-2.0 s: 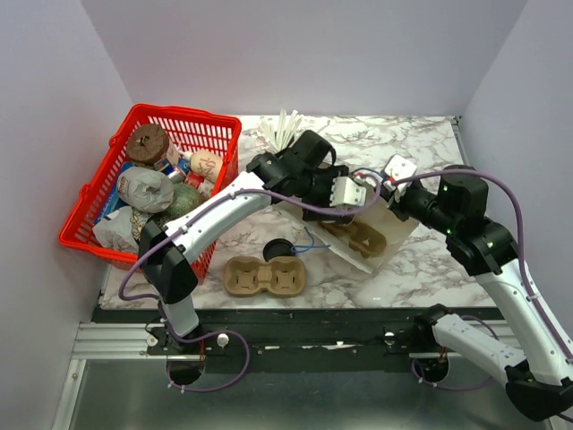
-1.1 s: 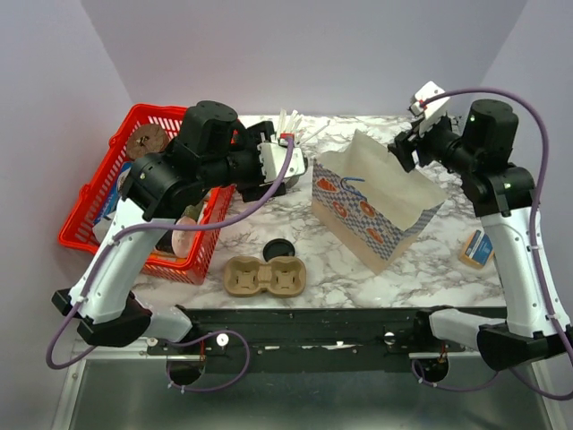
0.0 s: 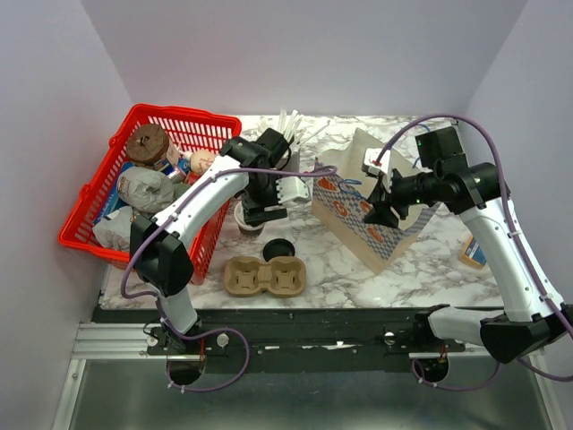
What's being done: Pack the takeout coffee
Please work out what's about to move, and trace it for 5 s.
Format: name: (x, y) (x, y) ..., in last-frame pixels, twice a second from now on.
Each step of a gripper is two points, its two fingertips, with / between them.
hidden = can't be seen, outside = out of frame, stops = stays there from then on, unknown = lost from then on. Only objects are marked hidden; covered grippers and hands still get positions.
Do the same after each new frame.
checkered paper bag: (374, 202) (373, 202) (368, 200) (370, 203) (370, 203) (370, 203) (370, 204) (382, 186) (387, 190) (387, 241) (387, 245)
robot's left gripper: (255, 202)/(257, 226) (249, 212)/(252, 236) (250, 207)/(253, 235) (252, 184)/(258, 215) (292, 136)/(308, 166) (345, 179)/(341, 216) (360, 185)/(355, 215) (363, 190)/(363, 190) (372, 166)/(372, 166) (354, 185)/(348, 223) (367, 188)/(356, 224)
robot's right gripper: (364, 219)/(367, 201) (367, 207)/(368, 206) (373, 200)/(373, 200) (377, 207)/(382, 193) (398, 155)/(412, 139) (407, 147)/(425, 132) (395, 161)/(403, 153) (404, 142)/(404, 142) (412, 126)/(412, 126) (392, 177)/(413, 153) (396, 209)/(414, 183)

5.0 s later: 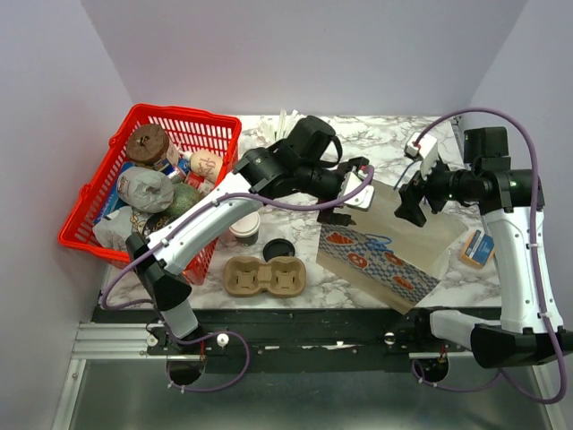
checkered paper bag: (387, 245) (388, 238) (390, 222) (387, 218) (387, 229) (389, 221) (391, 204) (395, 190) (399, 183) (398, 173) (382, 203)
brown cardboard cup carrier: hidden hidden (376, 246) (369, 230) (370, 223) (379, 240) hidden hidden hidden hidden (371, 228)
robot's left gripper: (368, 189)/(357, 224) (368, 207)/(350, 237) (363, 220)/(351, 239) (347, 220)/(337, 247) (335, 249)/(335, 250) (354, 220)/(354, 220) (368, 186)/(368, 186) (374, 173)/(374, 173) (369, 166)/(369, 166) (373, 146)/(373, 146) (348, 214)/(348, 214)
robot's right gripper: (396, 212)/(414, 186) (400, 209)/(404, 203) (397, 188)/(402, 182) (384, 191)/(388, 184) (381, 202)/(385, 194) (380, 187)/(385, 179) (385, 153)/(390, 145) (386, 139)/(393, 131) (387, 133)/(393, 127) (396, 118)/(403, 111) (373, 169)/(378, 163)

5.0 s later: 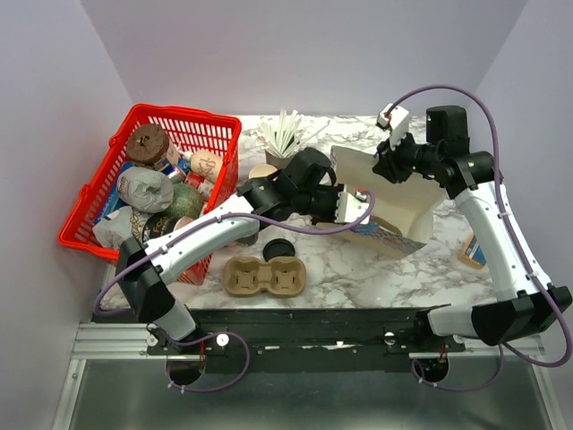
checkered paper bag: (382, 203) (381, 203) (371, 199) stops
robot's left gripper: (348, 214)/(348, 214) (356, 200)/(356, 200) (353, 187)/(349, 221) (288, 142)/(300, 181) (259, 193)/(251, 226) (258, 208)/(246, 234) (251, 208)/(239, 234) stops
robot's right gripper: (373, 169)/(378, 163) (375, 159)/(380, 153) (371, 160)/(394, 135) (380, 152)/(406, 125) (378, 150)/(404, 124) (379, 160)/(404, 134) (378, 160)/(403, 134) (377, 160)/(402, 135) (376, 160)/(400, 135) (375, 160)/(398, 135) (372, 157)/(395, 132)

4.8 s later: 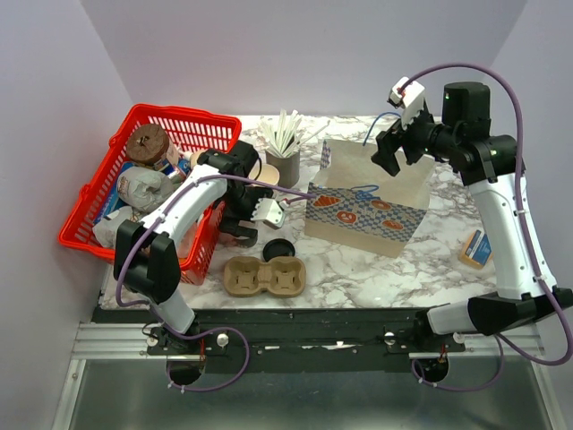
robot's left gripper: (250, 211)/(238, 236) (250, 209)/(240, 236) (250, 210)/(240, 237) (252, 209)/(242, 235) (253, 210)/(243, 237) (253, 209)/(243, 235) (251, 210)/(241, 236) (250, 211)/(242, 235) (249, 210)/(242, 234) (250, 206)/(243, 230) (255, 205)/(250, 229)
robot's right gripper: (373, 157)/(396, 132) (371, 157)/(395, 132) (370, 157)/(393, 133) (370, 157)/(393, 133) (370, 157)/(393, 133) (370, 157)/(393, 133) (370, 157)/(393, 133) (370, 157)/(393, 133) (370, 157)/(393, 132) (371, 157)/(394, 132) (401, 149)/(426, 128)

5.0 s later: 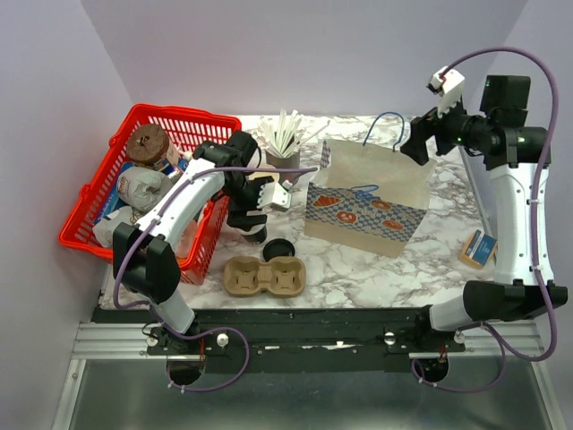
checkered paper bag: (368, 197) (368, 197) (368, 197) (364, 203) (359, 227) (357, 241) (362, 242) (361, 234) (359, 228) (353, 232) (345, 237)
brown cardboard cup carrier: hidden hidden hidden (360, 227) (355, 230) (351, 244) (354, 241) (355, 237) (353, 235) (348, 236) (345, 237)
black coffee cup with white lid: (252, 226) (263, 219) (271, 200) (279, 173) (285, 171) (300, 185) (304, 191) (320, 196) (330, 200) hidden hidden
robot's left gripper: (255, 207)/(250, 231) (262, 197)/(259, 222) (266, 178)/(266, 206) (265, 152)/(272, 182) (258, 136)/(271, 169) (281, 167)/(285, 205) (291, 174)/(288, 212) (297, 157)/(296, 197) (331, 193)/(316, 224) (340, 203)/(327, 230) (335, 208)/(321, 233)
robot's right gripper: (400, 148)/(425, 128) (396, 162)/(415, 138) (392, 157)/(395, 150) (389, 166)/(389, 166) (378, 195)/(378, 195) (380, 199)/(380, 199) (382, 198)/(382, 198) (381, 195)/(381, 195) (384, 185)/(384, 185) (378, 197)/(378, 197) (377, 197)/(377, 197)

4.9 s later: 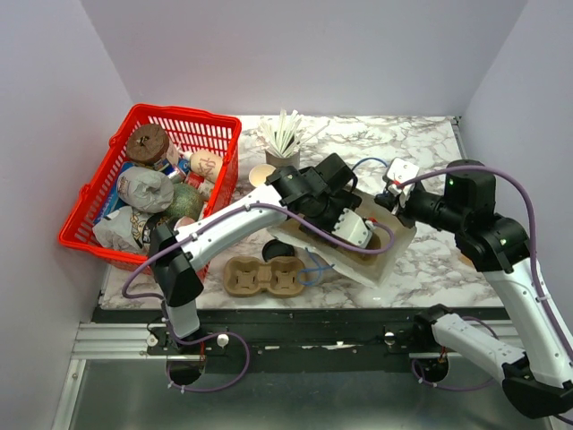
brown cardboard cup carrier: (345, 236) (348, 239) (348, 238) (350, 237) (351, 233) (351, 228) (349, 234) (344, 246) (339, 247) (342, 241) (350, 234)
robot's left gripper: (336, 206)/(322, 231) (334, 211)/(321, 236) (336, 215)/(322, 238) (339, 214)/(325, 236) (333, 208)/(322, 232) (334, 199)/(325, 224) (334, 193)/(320, 218) (332, 209)/(316, 230) (332, 213)/(315, 233) (335, 203)/(319, 224) (337, 197)/(324, 220)
robot's right gripper: (376, 198)/(376, 198) (375, 198)/(375, 198) (371, 205)/(371, 205) (371, 205)/(371, 205) (370, 201)/(370, 201) (368, 201)/(368, 201) (372, 198)/(372, 198) (373, 212)/(373, 212) (374, 209)/(374, 209) (378, 198)/(378, 198) (380, 196)/(380, 196)

